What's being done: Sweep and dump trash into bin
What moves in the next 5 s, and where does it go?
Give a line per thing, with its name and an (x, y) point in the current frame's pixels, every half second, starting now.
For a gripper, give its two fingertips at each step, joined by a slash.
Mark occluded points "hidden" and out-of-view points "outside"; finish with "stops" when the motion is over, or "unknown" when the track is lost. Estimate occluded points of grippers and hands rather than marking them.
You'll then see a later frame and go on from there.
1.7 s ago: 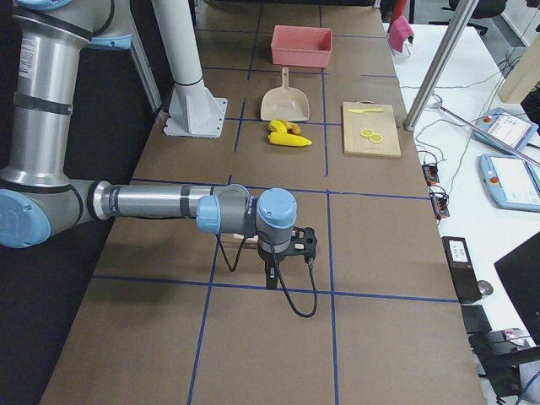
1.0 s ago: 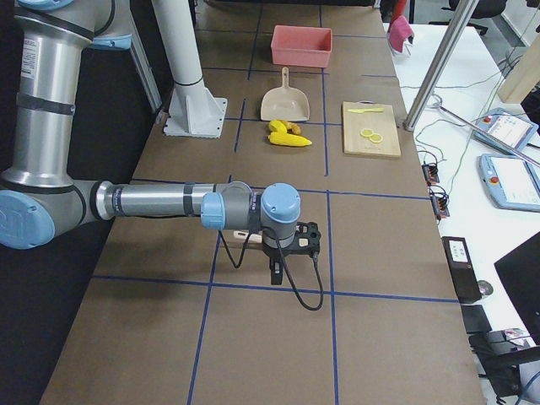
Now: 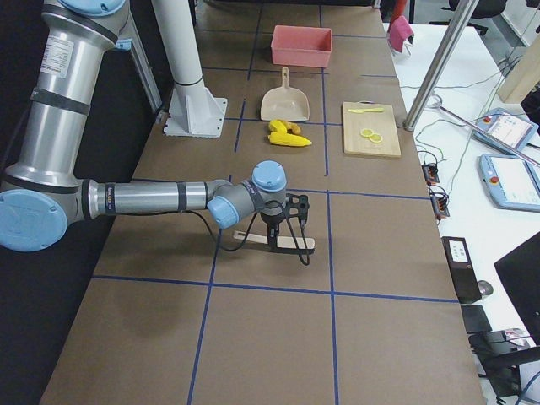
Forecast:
beige hand brush with black bristles: (277, 243) (277, 243) (279, 237) (283, 226) (286, 216) (290, 203) (294, 189) (298, 176) (299, 168) stops
robot's left gripper: outside outside outside outside outside outside (321, 6)/(310, 11) (320, 42)/(305, 44) (310, 63)/(292, 62) (298, 78)/(281, 77) (292, 83)/(275, 81)
robot's right gripper: (274, 219)/(273, 243) (266, 224)/(265, 246) (260, 232)/(259, 250) (260, 237)/(260, 243) (265, 222)/(265, 228) (280, 193)/(280, 199) (288, 173)/(288, 179) (285, 168)/(285, 173) (282, 167)/(282, 172) stops

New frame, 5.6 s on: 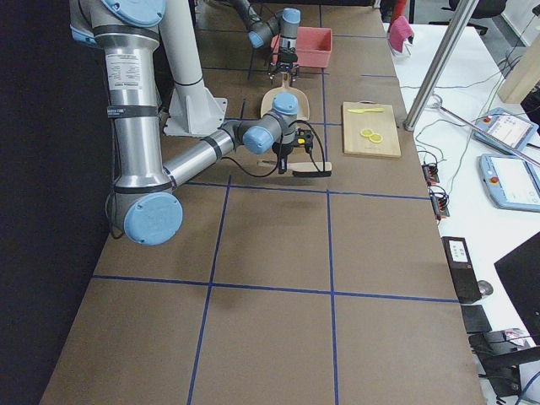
beige hand brush with black bristles: (297, 169) (297, 169) (297, 169) (297, 168) (295, 166) (289, 161) (284, 156) (280, 152) (275, 150) (271, 147) (271, 142)
beige dustpan: (285, 100) (287, 99) (289, 98) (292, 96) (294, 94) (292, 95) (291, 97) stops
robot's left gripper: (288, 88)/(271, 86) (286, 91)/(269, 89) (284, 92)/(277, 91) (294, 86)/(288, 86) (294, 85)/(288, 85) (291, 85)/(285, 85) (290, 87)/(284, 87) stops
robot's right gripper: (281, 168)/(281, 173) (281, 168)/(281, 173) (280, 168)/(281, 173) (280, 167)/(281, 173) (279, 166)/(280, 171) (273, 160)/(273, 165) (268, 153)/(268, 158) (265, 150)/(265, 155) (260, 145)/(260, 150) (256, 143)/(255, 147) (257, 139)/(256, 143)

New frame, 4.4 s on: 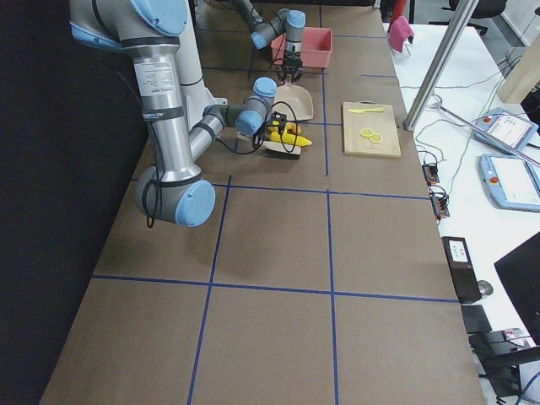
beige hand brush with black bristles: (271, 148) (271, 143) (271, 138) (271, 135) (271, 132) (271, 128) (271, 123) (272, 120) (272, 117) (273, 114) (273, 111)
yellow corn cob: (290, 139) (291, 138) (291, 136) (291, 133) (291, 130) (291, 126) (290, 122) (291, 117) (291, 112) (291, 107) (290, 105)
yellow lumpy toy vegetable: (278, 127) (276, 126) (275, 125) (274, 122) (274, 119) (273, 116) (273, 112) (273, 108) (273, 104) (273, 101) (273, 100)
brown ginger root: (291, 127) (292, 127) (292, 126) (293, 124) (293, 121) (294, 118) (294, 113) (293, 109) (292, 106) (292, 102) (291, 100)
robot's right gripper: (256, 143)/(255, 147) (257, 139)/(256, 144) (256, 136)/(255, 140) (256, 134)/(255, 138) (258, 132)/(257, 136) (257, 127)/(257, 132) (257, 123)/(257, 127) (260, 119)/(260, 123) (259, 116)/(259, 120) (259, 114)/(259, 118) (259, 112)/(259, 116)

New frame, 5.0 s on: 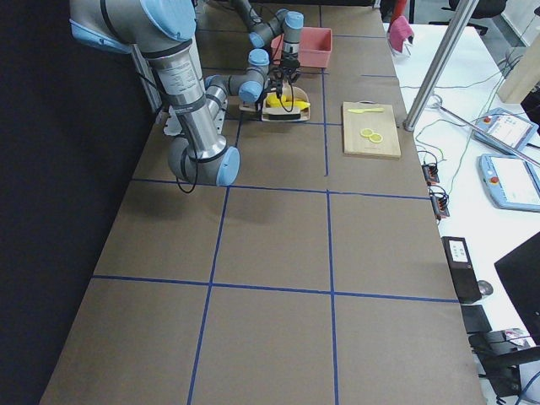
beige hand brush with black bristles: (273, 111) (272, 110) (271, 110) (271, 111) (271, 114) (271, 116) (272, 119) (276, 123) (278, 125) stops
beige dustpan: (286, 100) (286, 100) (286, 100) (287, 99) (288, 99) (288, 98) (290, 94) (300, 78) (311, 57) (324, 33) (332, 19)
yellow corn cob: (290, 105) (290, 102) (290, 103) (290, 105) (291, 104) (291, 104) (293, 101) (301, 84) (312, 63) (324, 38) (331, 24)
yellow lumpy toy vegetable: (273, 100) (273, 98) (273, 99) (274, 99) (274, 99) (275, 99) (278, 96) (288, 79) (300, 58) (312, 33) (319, 20)
brown ginger root: (291, 100) (290, 97) (291, 98) (293, 99) (293, 99) (293, 98) (294, 95) (302, 79) (312, 58) (324, 33) (331, 18)
robot's left gripper: (286, 91)/(280, 90) (286, 91)/(280, 90) (286, 90)/(280, 90) (287, 90)/(281, 90) (287, 90)/(281, 89) (287, 90)/(281, 89) (287, 87)/(281, 87) (296, 72)/(290, 72) (309, 50)/(303, 50) (317, 31)/(312, 31) (324, 15)/(319, 15)
robot's right gripper: (259, 112)/(259, 116) (259, 109)/(259, 113) (258, 111)/(259, 115) (258, 111)/(258, 115) (257, 112)/(257, 116) (256, 114)/(256, 117) (259, 121)/(259, 125) (263, 124)/(263, 128) stops

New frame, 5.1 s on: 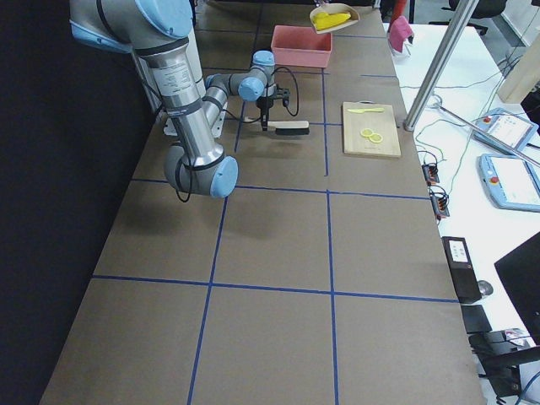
beige dustpan: (333, 16) (332, 15) (331, 15) (328, 13) (325, 10) (322, 7) (323, 6) (330, 5) (334, 8) (325, 22) (316, 37)
yellow lumpy toy vegetable: (321, 17) (320, 16) (320, 15) (316, 20) (309, 31) (301, 42) (297, 48) (297, 48) (297, 48) hidden hidden
robot's left gripper: (325, 13)/(320, 13) (327, 6)/(322, 7) (328, 4)/(322, 6) (326, 1)/(321, 2) outside outside outside outside outside outside (313, 25)/(308, 26)

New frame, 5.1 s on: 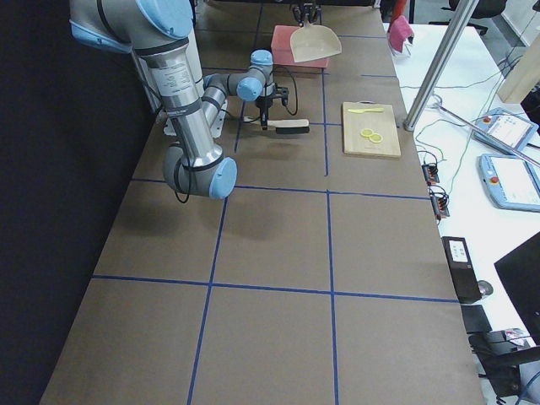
beige dustpan: (314, 40) (294, 63) (286, 82) (281, 97) (282, 99) (282, 100) stops
robot's left gripper: (308, 34)/(302, 34) (288, 58)/(282, 57) (281, 77)/(275, 76) (281, 88)/(276, 87) (281, 92)/(275, 91) (282, 95)/(276, 94) (285, 92)/(279, 91) (296, 84)/(284, 83) (309, 66)/(292, 64) (321, 45)/(305, 45) (334, 24)/(320, 30)

